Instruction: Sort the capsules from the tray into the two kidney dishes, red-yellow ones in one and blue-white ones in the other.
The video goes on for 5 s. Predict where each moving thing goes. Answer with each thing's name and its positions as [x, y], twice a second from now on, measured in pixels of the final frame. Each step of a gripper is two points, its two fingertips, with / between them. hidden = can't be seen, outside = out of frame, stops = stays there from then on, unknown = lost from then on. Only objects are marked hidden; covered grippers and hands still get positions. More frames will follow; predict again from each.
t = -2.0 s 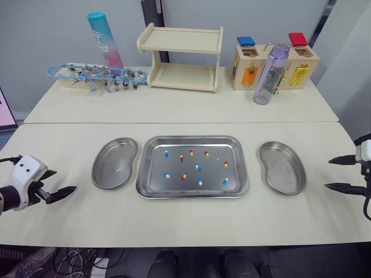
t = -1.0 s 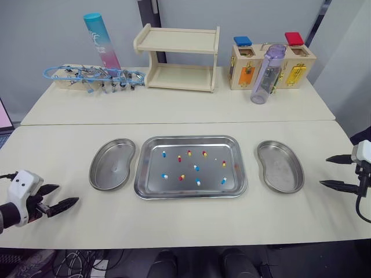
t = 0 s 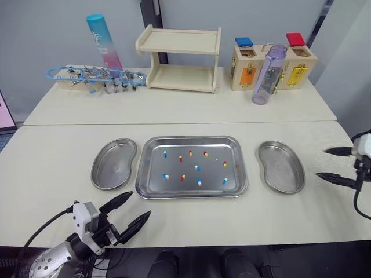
blue-white capsule: [166, 176] [170, 175] [170, 174] [168, 174] [168, 172] hidden hidden hidden [300, 180] stops
left gripper: [133, 192]/[151, 211] [129, 187]/[148, 205] [130, 184]/[149, 202] [132, 184]/[151, 202] [138, 184]/[156, 204] [149, 183]/[163, 209] [161, 183]/[170, 214] [145, 178]/[156, 206] [96, 176]/[114, 193] [73, 183]/[95, 196] [94, 186]/[115, 202]
right gripper: [324, 151]/[315, 173] [216, 159]/[210, 184] [176, 167]/[173, 183] [168, 171]/[164, 179] [177, 171]/[175, 174] [226, 170]/[224, 173] [274, 169]/[273, 172] [304, 162]/[297, 171] [325, 163]/[313, 181] [340, 183]/[329, 203] [344, 194]/[332, 216]

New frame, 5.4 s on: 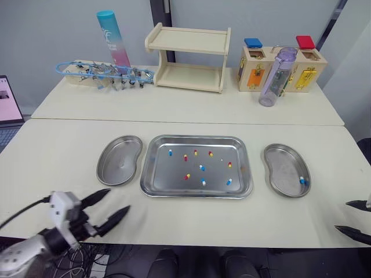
blue-white capsule: [170, 152] [169, 152] [172, 152] [169, 152] hidden hidden hidden [246, 152] hidden [291, 193] [291, 193]
left gripper: [111, 189]/[130, 206] [133, 186]/[152, 201] [133, 183]/[153, 199] [132, 179]/[153, 195] [131, 178]/[152, 194] [135, 178]/[155, 195] [139, 178]/[158, 196] [174, 178]/[181, 214] [185, 174]/[190, 212] [139, 162]/[152, 186] [75, 176]/[97, 189]
right gripper: [346, 203]/[334, 226] [310, 159]/[298, 184] [199, 145]/[188, 164] [173, 148]/[165, 161] [166, 150]/[161, 160] [168, 146]/[164, 152] [169, 142]/[168, 145] [246, 151]/[245, 153] [296, 170]/[295, 172] [307, 164]/[296, 180] [322, 168]/[309, 189]

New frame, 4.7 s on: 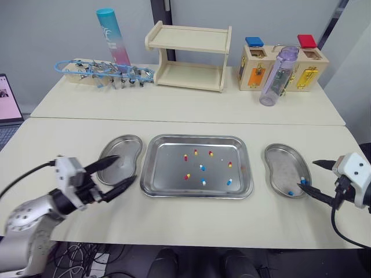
red-yellow capsule: [187, 176] [188, 176] [187, 176] [187, 176] [188, 176] [188, 176] [187, 177] [188, 177] [163, 170] [120, 158] [119, 168]
left gripper: [120, 156]/[137, 175] [46, 189]/[71, 198] [48, 192]/[73, 200] [55, 194]/[78, 201] [77, 183]/[98, 193] [145, 168]/[157, 179] [181, 167]/[189, 179] [188, 173]/[192, 181] [163, 168]/[165, 172] [121, 157]/[123, 160] [99, 147]/[114, 154]
right gripper: [312, 162]/[297, 184] [329, 171]/[317, 193] [326, 177]/[317, 201] [302, 179]/[298, 208] [245, 179]/[239, 208] [240, 181]/[230, 207] [237, 183]/[225, 208] [237, 183]/[224, 208] [229, 179]/[218, 206] [217, 175]/[208, 204] [214, 175]/[206, 205]

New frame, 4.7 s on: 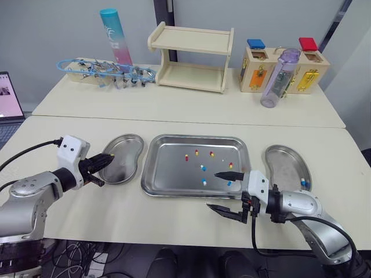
blue-white capsule: [303, 182] [301, 181] [303, 182] [302, 181] [299, 180] [300, 180] [302, 182] [300, 180] [299, 179] stops
red-yellow capsule: [111, 155] [124, 177] [125, 173] [125, 173] [123, 175] [124, 175] [126, 174] [124, 175] hidden hidden [120, 177]
left gripper: [112, 155]/[114, 157] [90, 142]/[113, 152] [45, 175]/[73, 180] [37, 188]/[65, 192] [42, 193]/[69, 197] [53, 191]/[78, 199] [103, 164]/[121, 182] [159, 147]/[168, 167] [186, 150]/[190, 165] [187, 154]/[189, 162] [182, 148]/[184, 153]
right gripper: [214, 174]/[206, 204] [214, 175]/[206, 205] [270, 173]/[262, 204] [298, 172]/[290, 202] [316, 171]/[309, 200] [292, 175]/[284, 204] [236, 179]/[227, 208] [231, 179]/[220, 205] [230, 178]/[216, 201] [230, 174]/[215, 197] [227, 169]/[214, 195]

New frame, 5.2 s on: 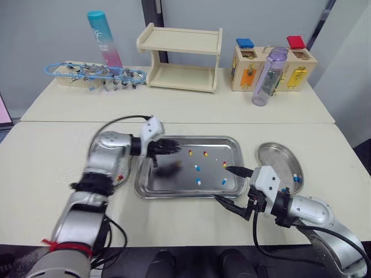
blue-white capsule: [296, 177] hidden hidden hidden hidden hidden [304, 182] hidden hidden [303, 181] [302, 181]
blue-white capsule: [284, 190] hidden hidden hidden hidden hidden [292, 195] hidden hidden hidden hidden
red-yellow capsule: [120, 177] [121, 177] [122, 176] [123, 176] stops
red-yellow capsule: hidden hidden [119, 159] [127, 167] [131, 169] stops
left gripper: [179, 144]/[181, 149] [118, 145]/[122, 148] [107, 136]/[125, 145] [75, 148]/[97, 158] [71, 162]/[93, 175] [87, 178]/[106, 196] [103, 194]/[118, 216] [124, 192]/[136, 218] [146, 184]/[155, 215] [152, 184]/[161, 214] [154, 183]/[164, 214]
right gripper: [225, 167]/[213, 195] [207, 159]/[199, 188] [202, 158]/[195, 189] [217, 157]/[211, 187] [247, 160]/[240, 189] [287, 166]/[278, 193] [328, 172]/[316, 198] [281, 172]/[272, 195] [212, 171]/[208, 190] [205, 174]/[197, 188] [201, 180]/[198, 185]

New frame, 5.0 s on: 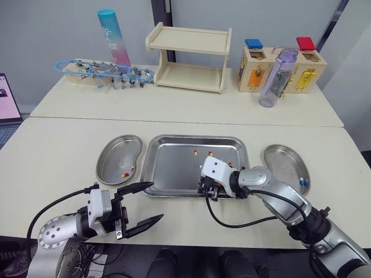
blue-white capsule: [202, 181] hidden hidden hidden hidden [285, 167] [285, 168] [286, 168] [285, 167] hidden [287, 169]
left gripper: [154, 183]/[164, 214] [153, 181]/[163, 211] [165, 185]/[172, 218] [143, 180]/[154, 208] [121, 176]/[136, 198] [104, 173]/[122, 191] [107, 180]/[124, 200] [110, 186]/[126, 208] [144, 187]/[156, 213] [153, 186]/[165, 211] [157, 186]/[170, 212]
right gripper: [201, 180]/[198, 185] [195, 177]/[193, 180] [224, 164]/[223, 167] [257, 165]/[252, 176] [291, 166]/[281, 185] [321, 170]/[307, 194] [332, 180]/[319, 203] [344, 191]/[331, 212] [341, 186]/[329, 209] [266, 161]/[256, 183] [215, 160]/[206, 176]

